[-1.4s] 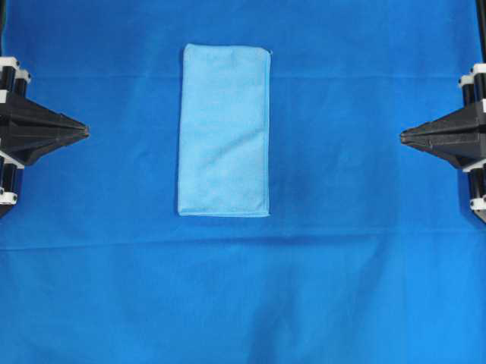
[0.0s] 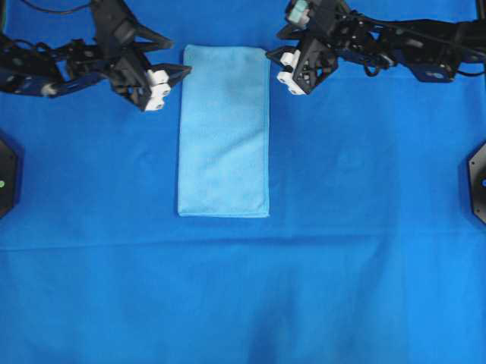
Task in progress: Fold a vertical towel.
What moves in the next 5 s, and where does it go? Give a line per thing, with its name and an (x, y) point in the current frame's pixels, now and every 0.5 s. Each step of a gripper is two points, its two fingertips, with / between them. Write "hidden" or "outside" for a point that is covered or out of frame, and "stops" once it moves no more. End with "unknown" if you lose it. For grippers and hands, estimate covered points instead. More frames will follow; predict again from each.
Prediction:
light blue towel: (224, 130) (224, 130) (226, 128) (226, 127) (230, 105) (232, 95) (232, 113) (232, 136) (232, 138) stops
robot's left gripper: (173, 40)/(194, 72) (185, 44)/(206, 73) (191, 53)/(200, 65) (193, 56)/(196, 61) (200, 30)/(203, 34) (193, 20)/(196, 25) (190, 63)/(192, 69) (192, 131)/(193, 138) (196, 158)/(196, 164) (194, 149)/(196, 177) (187, 183)/(183, 219)
robot's right gripper: (264, 59)/(282, 25) (257, 65)/(274, 33) (260, 57)/(267, 45) (260, 57)/(267, 45) (268, 35)/(275, 23) (267, 18)/(275, 5) (268, 60)/(274, 45) (272, 124)/(276, 109) (269, 148)/(272, 133) (267, 172)/(272, 133) (275, 208)/(275, 169)

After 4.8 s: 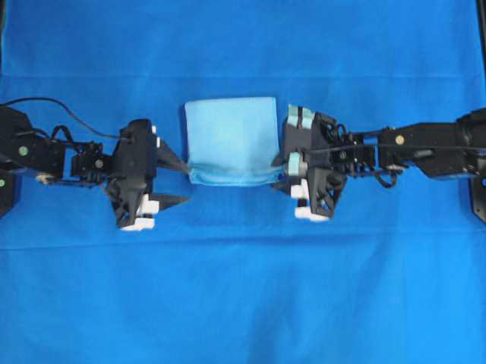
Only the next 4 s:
robot's left gripper: (189, 168)/(188, 202) (178, 180)/(173, 218) (123, 154)/(114, 199) (61, 133)/(52, 179) (46, 135)/(38, 178) stops
robot's right gripper: (271, 195)/(273, 157) (276, 200)/(277, 158) (319, 180)/(317, 129) (400, 164)/(397, 109) (427, 170)/(425, 122) stops

